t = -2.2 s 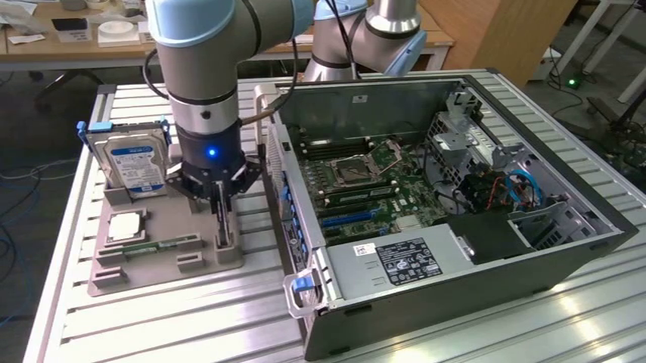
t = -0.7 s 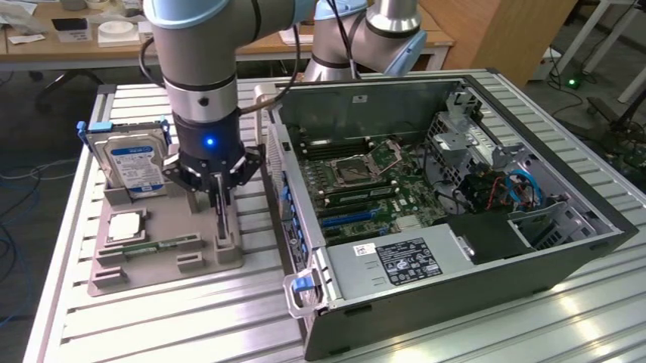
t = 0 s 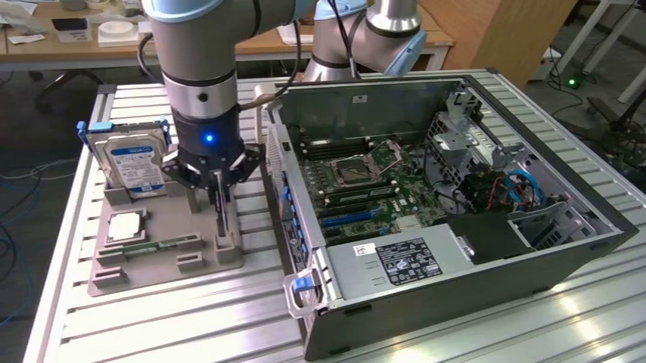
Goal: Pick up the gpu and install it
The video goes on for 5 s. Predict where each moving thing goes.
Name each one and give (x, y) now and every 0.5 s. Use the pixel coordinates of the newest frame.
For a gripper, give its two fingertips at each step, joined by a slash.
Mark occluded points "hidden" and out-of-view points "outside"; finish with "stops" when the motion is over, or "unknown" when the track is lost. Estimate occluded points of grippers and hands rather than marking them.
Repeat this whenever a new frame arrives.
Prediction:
graphics card: (220, 202) (219, 200) (219, 197) (218, 195) (218, 193) (217, 190) (217, 189) (216, 187) stops
gripper: (225, 199)/(214, 200) (225, 197)/(213, 198) (225, 194)/(213, 196) (224, 192)/(213, 194) (224, 190)/(212, 192) (224, 188)/(212, 190) (223, 187)/(212, 188) (223, 185)/(211, 186) stops

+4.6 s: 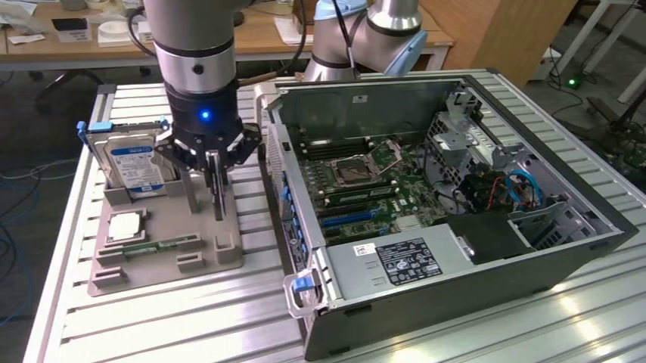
graphics card: (216, 185) (215, 182) (215, 181) (215, 180) (215, 179) (215, 177) (214, 176) (214, 174) stops
gripper: (223, 181)/(211, 183) (222, 180)/(210, 181) (222, 178)/(210, 180) (222, 177)/(210, 179) (222, 176)/(210, 178) (222, 175)/(209, 177) (222, 174)/(209, 175) (221, 172)/(209, 174) stops

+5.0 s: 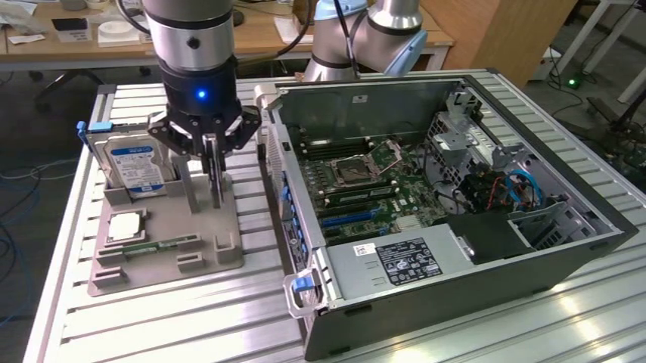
graphics card: (213, 170) (213, 169) (213, 166) (212, 164) (212, 161) (211, 159) (211, 157) (211, 154) (210, 152) stops
gripper: (221, 168)/(208, 169) (220, 166)/(207, 167) (220, 165)/(207, 166) (220, 163)/(207, 164) (219, 160)/(206, 162) (219, 158)/(206, 159) (219, 155)/(205, 157) (218, 153)/(205, 154) (218, 151)/(204, 152) stops

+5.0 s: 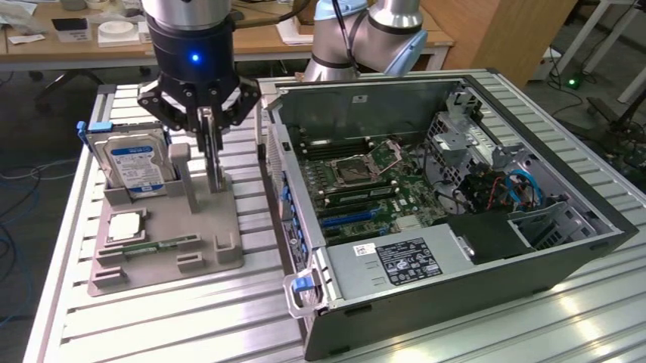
graphics card: (210, 147) (209, 144) (209, 142) (208, 139) (208, 136) (208, 133) (207, 129) (206, 126) (206, 124) (205, 121) (205, 118)
gripper: (217, 147)/(204, 148) (217, 144)/(203, 146) (217, 142)/(203, 143) (216, 139)/(202, 141) (216, 137)/(202, 138) (215, 134)/(201, 135) (215, 132)/(201, 133) (214, 129)/(200, 130) (214, 127)/(200, 128) stops

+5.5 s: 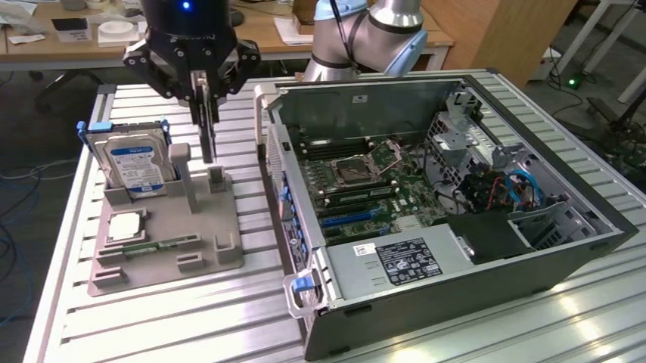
graphics card: (204, 116) (204, 114) (203, 113) (203, 111) (203, 109) stops
gripper: (213, 119)/(198, 120) (213, 117)/(198, 118) (212, 115)/(197, 116) stops

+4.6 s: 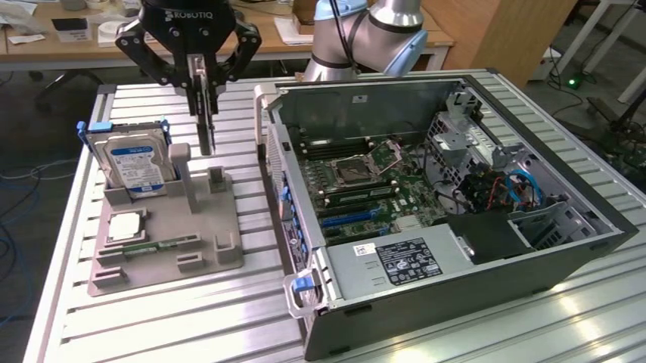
graphics card: (202, 105) (204, 105) (208, 104) (214, 104) (215, 104) (217, 104) (219, 105) stops
gripper: (212, 111)/(196, 112) (213, 111)/(197, 112) (216, 111)/(201, 112) (222, 111)/(207, 112) (225, 111)/(209, 112) (226, 111)/(211, 112) (227, 112)/(212, 112) stops

